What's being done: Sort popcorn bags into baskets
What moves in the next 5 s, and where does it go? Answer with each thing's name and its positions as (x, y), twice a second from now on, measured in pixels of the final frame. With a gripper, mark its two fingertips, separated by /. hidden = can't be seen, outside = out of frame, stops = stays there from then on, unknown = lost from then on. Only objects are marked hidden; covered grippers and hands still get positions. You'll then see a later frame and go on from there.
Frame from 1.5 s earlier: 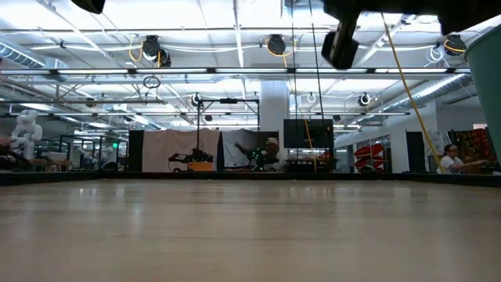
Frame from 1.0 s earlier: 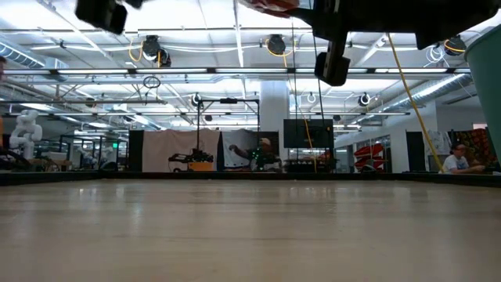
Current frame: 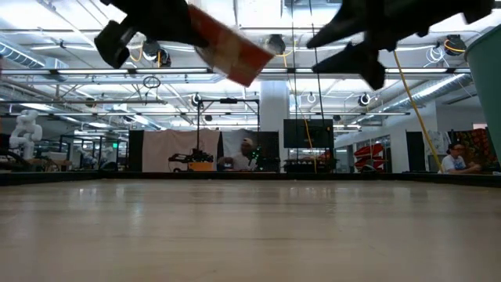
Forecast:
red popcorn bag: (229, 45) (228, 34) (227, 22) (225, 17) (265, 12) hidden hidden hidden hidden hidden hidden
robot's left gripper: (212, 39)/(211, 41) (217, 26)/(216, 27) outside outside outside (200, 7)/(195, 0) (200, 18)/(194, 13) (200, 18)/(194, 14) (204, 21)/(202, 17) (205, 25)/(204, 20) (205, 26)/(204, 21)
robot's right gripper: (301, 52)/(306, 75) (315, 40)/(320, 48) outside/(280, 1) outside outside outside outside outside outside outside outside

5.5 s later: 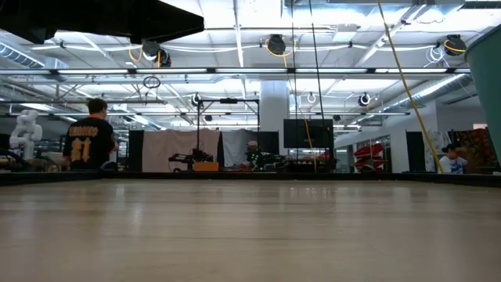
teal basket: (487, 82) (487, 82) (487, 82) (487, 82) (487, 82) (487, 82) (487, 82) (487, 80) (488, 70) (488, 64) (488, 64)

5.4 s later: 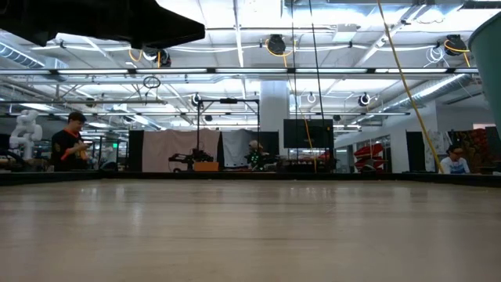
robot's left gripper: (206, 33)/(204, 28) (210, 68)/(211, 68) (194, 99)/(193, 99) (179, 91)/(179, 91) (172, 104)/(172, 104) (159, 119)/(159, 119) (153, 107)/(152, 107) (145, 99)/(145, 99) (140, 100)/(140, 100) stops
robot's right gripper: outside (293, 93)/(294, 93) (308, 100)/(308, 100) (334, 111)/(334, 111) (346, 122)/(346, 122) (347, 122)/(347, 122) (350, 113)/(350, 113) (360, 102)/(360, 102) (372, 92)/(372, 92) (384, 83)/(384, 83) (387, 85)/(387, 85)

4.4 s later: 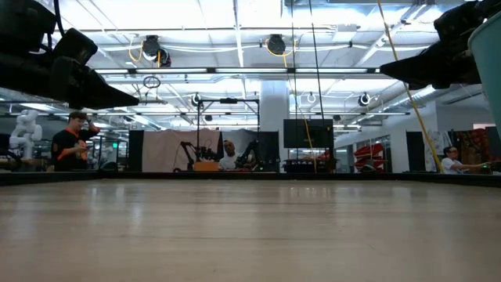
robot's left gripper: (139, 103)/(139, 103) (139, 103)/(139, 103) (131, 93)/(131, 93) (126, 73)/(126, 72) (123, 73)/(122, 73) stops

